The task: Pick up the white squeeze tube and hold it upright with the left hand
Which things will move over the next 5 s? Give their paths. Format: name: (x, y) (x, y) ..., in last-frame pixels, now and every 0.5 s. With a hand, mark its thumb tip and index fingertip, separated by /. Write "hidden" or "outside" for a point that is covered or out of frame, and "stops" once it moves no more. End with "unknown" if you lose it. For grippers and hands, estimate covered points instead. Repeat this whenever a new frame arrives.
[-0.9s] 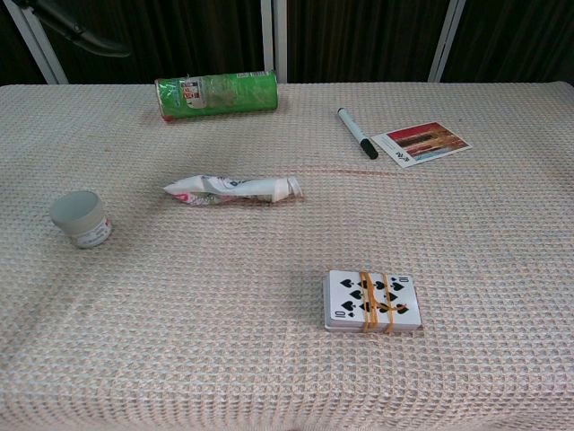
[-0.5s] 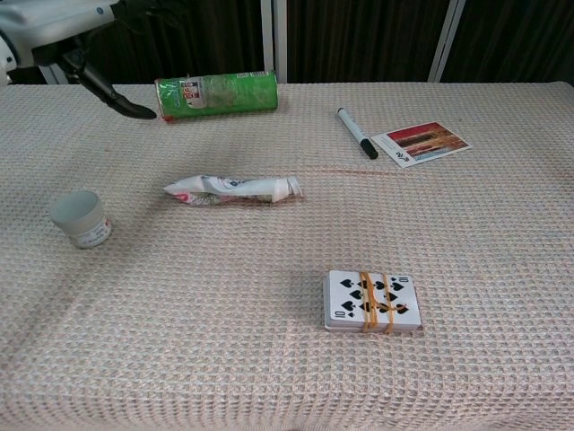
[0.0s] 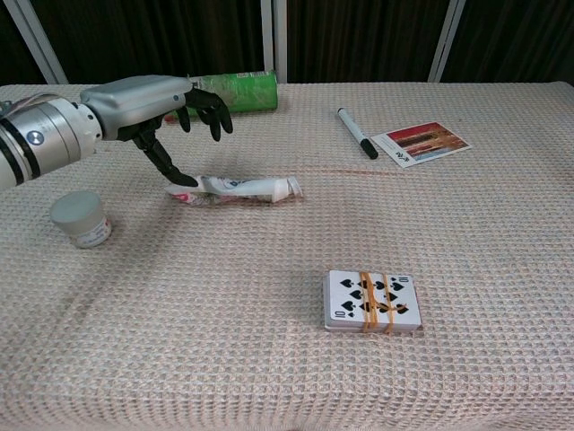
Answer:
white squeeze tube: (235, 189) (235, 189) (237, 191) (235, 191) (258, 114) (277, 60) (290, 41) (294, 36) (299, 36) (300, 42) (292, 35)
left robot hand: (196, 184)/(230, 131) (199, 205)/(226, 163) (205, 203)/(217, 174) (205, 195)/(209, 178) (235, 139)/(232, 111) (258, 97)/(253, 62) (275, 79)/(267, 44) (280, 74)/(271, 39) (285, 76)/(276, 39) (288, 81)/(279, 42) (288, 70)/(274, 28)

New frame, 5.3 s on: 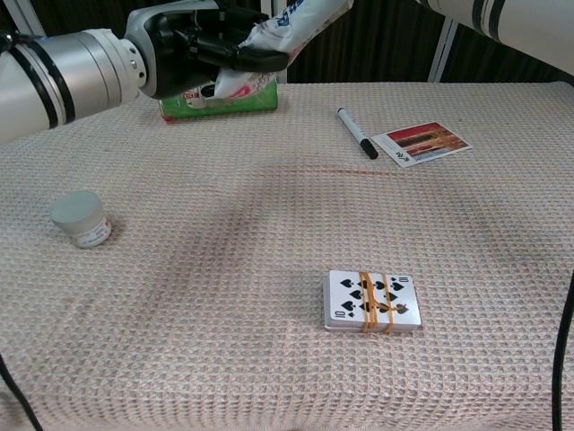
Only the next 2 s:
white squeeze tube: (287, 30) (254, 25) (236, 22) (192, 45) (185, 95)
left robot hand: (288, 61)/(271, 19) (295, 50)/(262, 1) (286, 49)/(248, 0) (229, 90)/(201, 22) (202, 141)/(180, 75)

